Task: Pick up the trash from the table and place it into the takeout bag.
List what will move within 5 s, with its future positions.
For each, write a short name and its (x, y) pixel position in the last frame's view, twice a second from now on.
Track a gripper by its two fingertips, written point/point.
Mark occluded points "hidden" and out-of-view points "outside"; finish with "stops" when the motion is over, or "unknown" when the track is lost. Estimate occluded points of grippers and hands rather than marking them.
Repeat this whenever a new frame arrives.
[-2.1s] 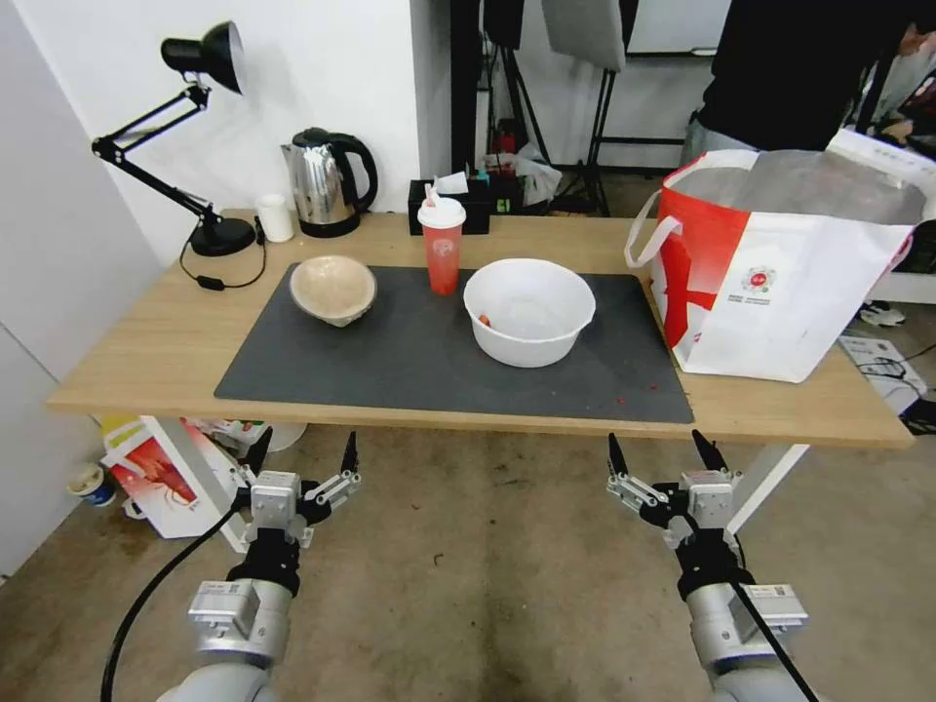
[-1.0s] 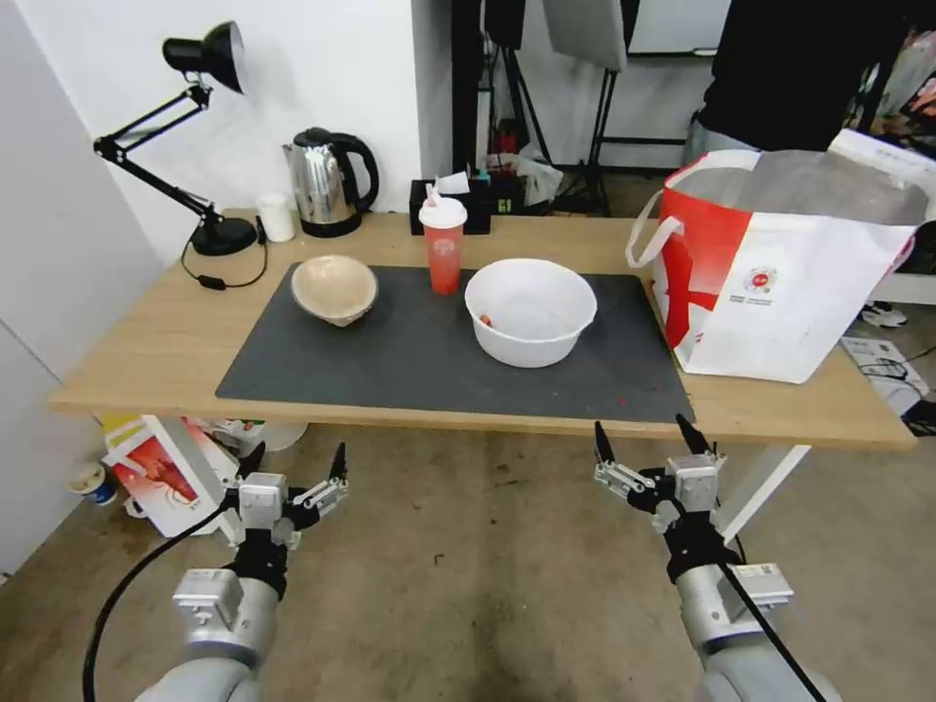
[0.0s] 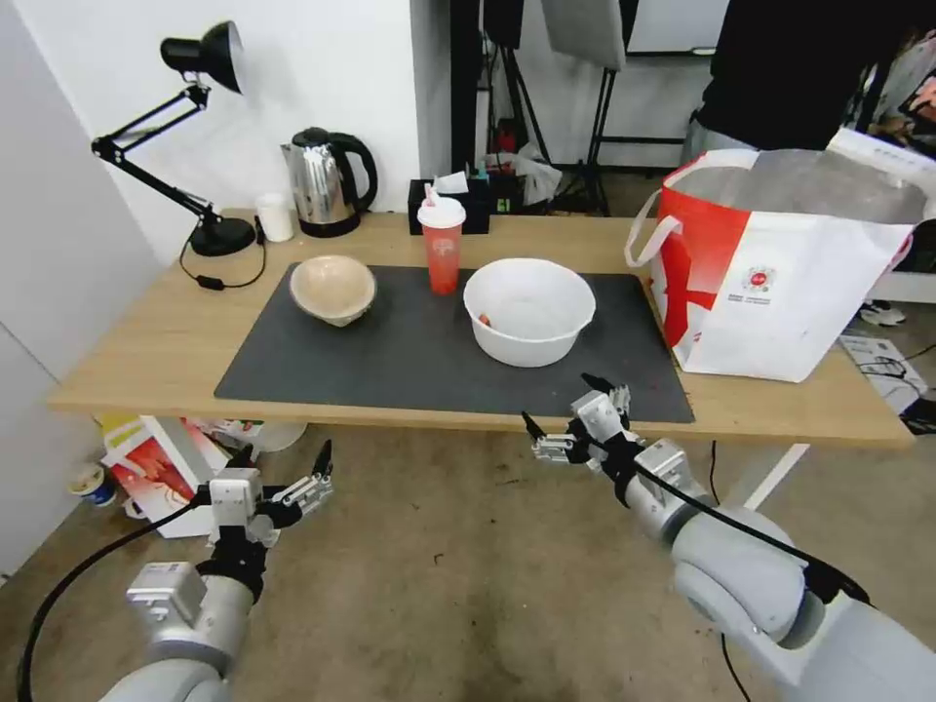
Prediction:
robot's left gripper: (256, 451)/(329, 446) (253, 444)/(328, 439) (256, 444)/(330, 440) (266, 444)/(340, 441) (261, 444)/(335, 441) (261, 441)/(335, 437) (271, 443)/(344, 439) stops
robot's right gripper: (579, 379)/(521, 416) (599, 355)/(537, 392) (606, 290)/(542, 339) (555, 245)/(511, 304) (522, 277)/(490, 331) (527, 277)/(492, 330) (530, 279)/(495, 326) (518, 282)/(484, 324) (503, 293)/(471, 336) (511, 301)/(480, 344) (522, 309)/(494, 352)

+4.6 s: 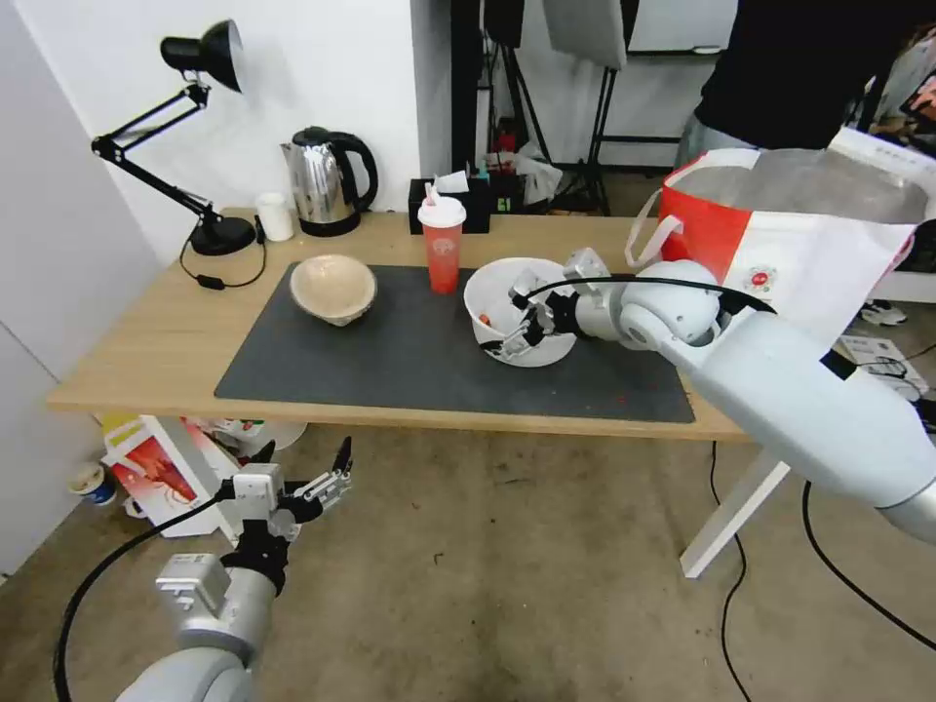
white plastic bowl: (529, 311) (529, 311) (530, 311) (530, 309) (531, 307) (534, 300) (537, 290) (530, 227) (531, 155) (573, 115) (656, 93)
robot's left gripper: (277, 445)/(348, 441) (276, 444)/(348, 439) (276, 442)/(348, 437) (276, 441)/(348, 436) (278, 437)/(350, 433) (278, 434)/(351, 429) (274, 433)/(348, 429) (270, 430)/(344, 425) stops
robot's right gripper: (513, 303)/(483, 346) (524, 310)/(495, 353) (530, 309)/(500, 350) (522, 310)/(493, 352) (509, 322)/(494, 342) (499, 325)/(499, 325) (497, 316)/(496, 316) (483, 238)/(483, 238) (479, 162)/(478, 163) (517, 136)/(517, 136) (593, 109)/(593, 109)

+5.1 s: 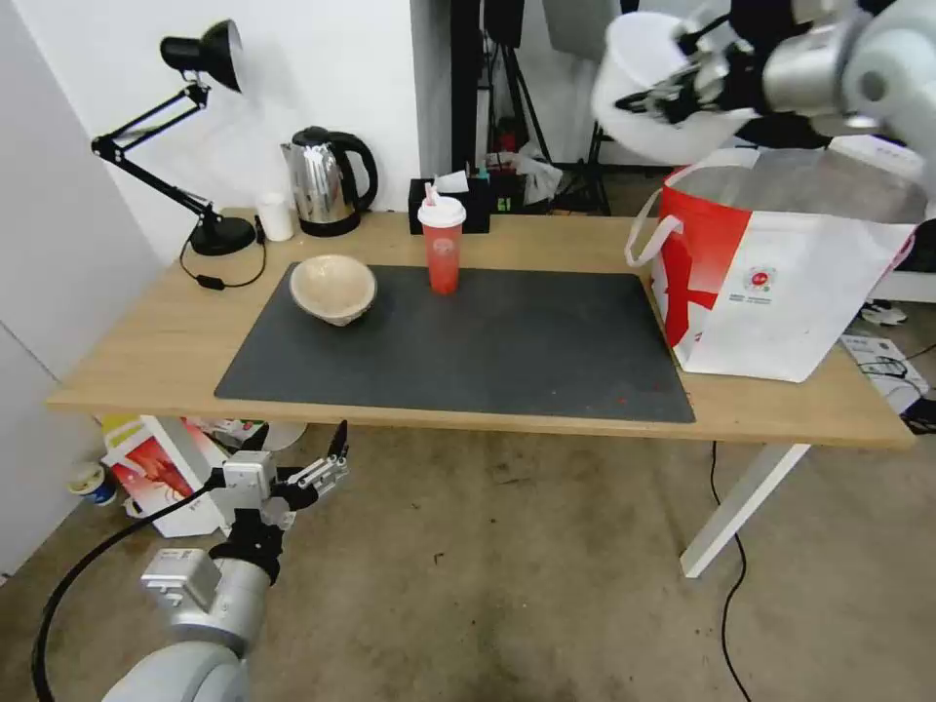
white plastic bowl: (676, 89) (759, 108) (791, 139) (769, 169) (751, 193) (751, 194) stops
robot's right gripper: (613, 104)/(613, 104) (706, 116)/(706, 116) (731, 143)/(731, 143) (712, 183)/(711, 184) (691, 207)/(691, 207) (699, 191)/(687, 196) (727, 169)/(684, 184) (741, 165)/(686, 185) (735, 100)/(680, 112) (674, 11)/(614, 7) (601, 166)/(529, 167)

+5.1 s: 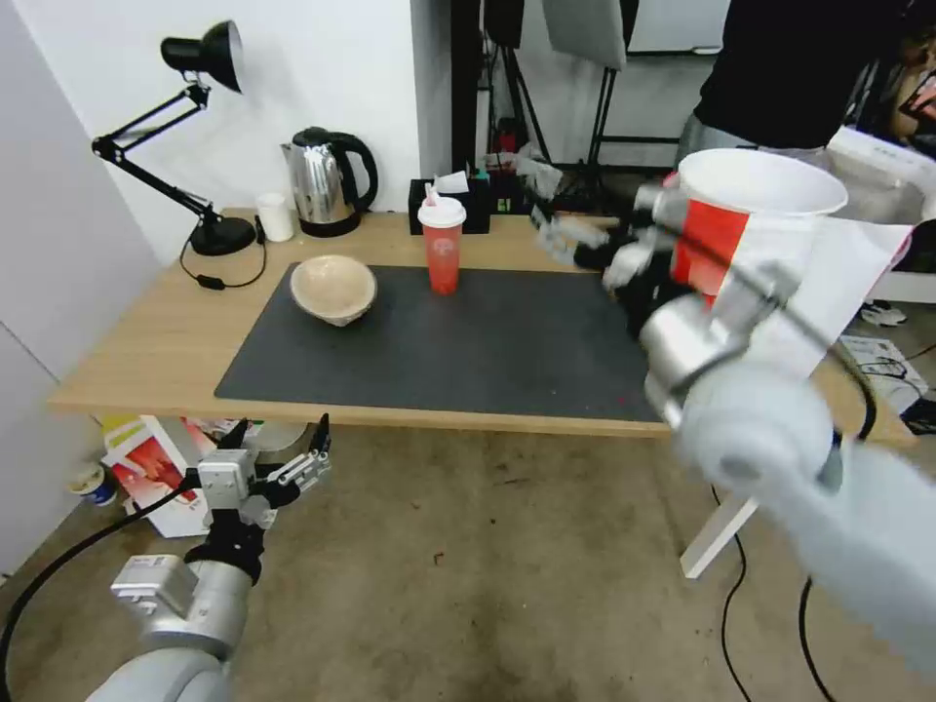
robot's right gripper: (600, 193)/(527, 195) (599, 273)/(520, 284) (649, 307)/(557, 316) (747, 407)/(639, 387) (723, 438)/(623, 422) (690, 443)/(595, 440) (687, 446)/(592, 444) (687, 444)/(593, 441) (657, 383)/(561, 394) (562, 288)/(483, 330) (536, 276)/(473, 302)

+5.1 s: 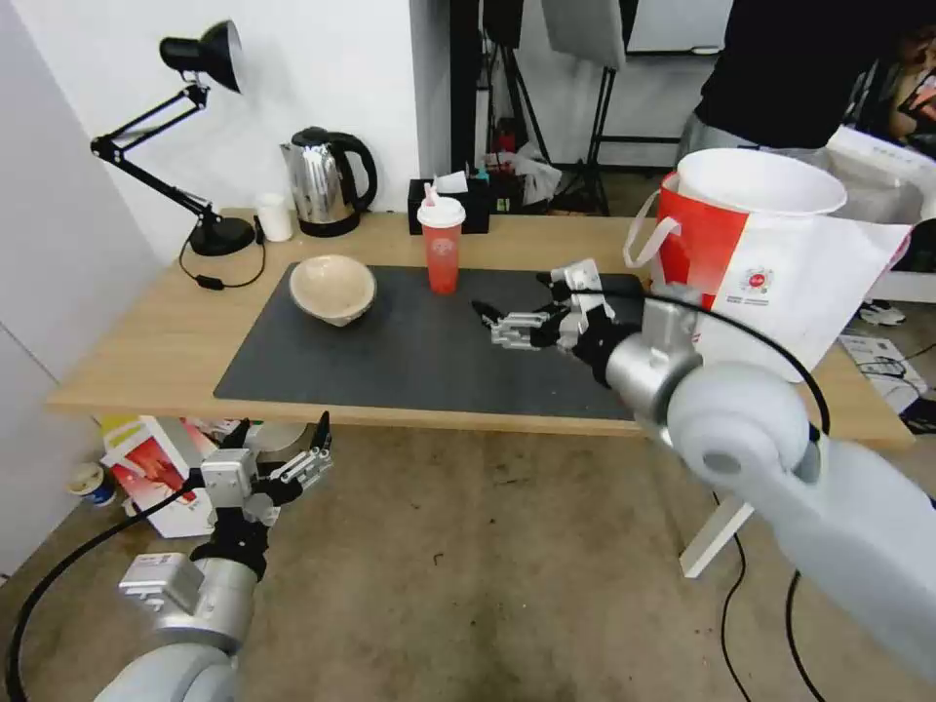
robot's right gripper: (540, 274)/(478, 299) (533, 247)/(476, 265) (511, 236)/(457, 249) (501, 228)/(451, 239) (478, 231)/(429, 243) (478, 227)/(430, 238) (464, 233)/(417, 243) (464, 229)/(419, 241) (457, 233)/(413, 244) (455, 234)/(413, 245) (452, 233)/(431, 239)

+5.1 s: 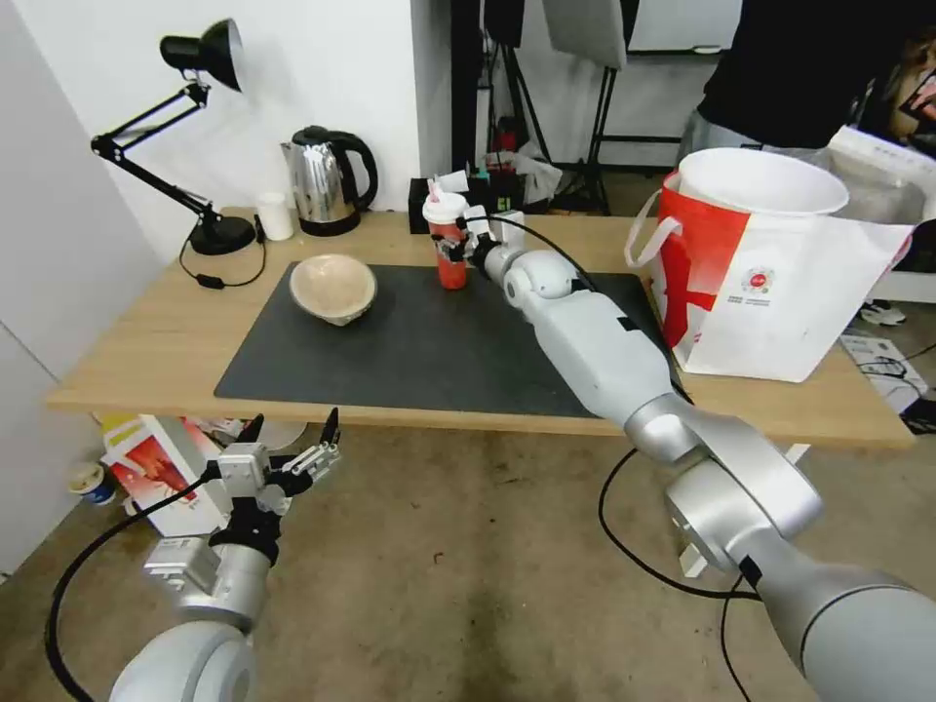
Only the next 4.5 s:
red cup with white lid and straw: (449, 238) (484, 181) (568, 117) (686, 56) (765, 51) (768, 98) (771, 145) (759, 156) (747, 167) (737, 175)
robot's right gripper: (451, 230)/(435, 234) (478, 176)/(475, 177) (565, 109)/(560, 111) (683, 32)/(678, 33) (778, 32)/(773, 32) (790, 89)/(786, 89) (757, 147)/(753, 148) (730, 185)/(726, 186) (730, 173)/(726, 173) (741, 173)/(738, 174)

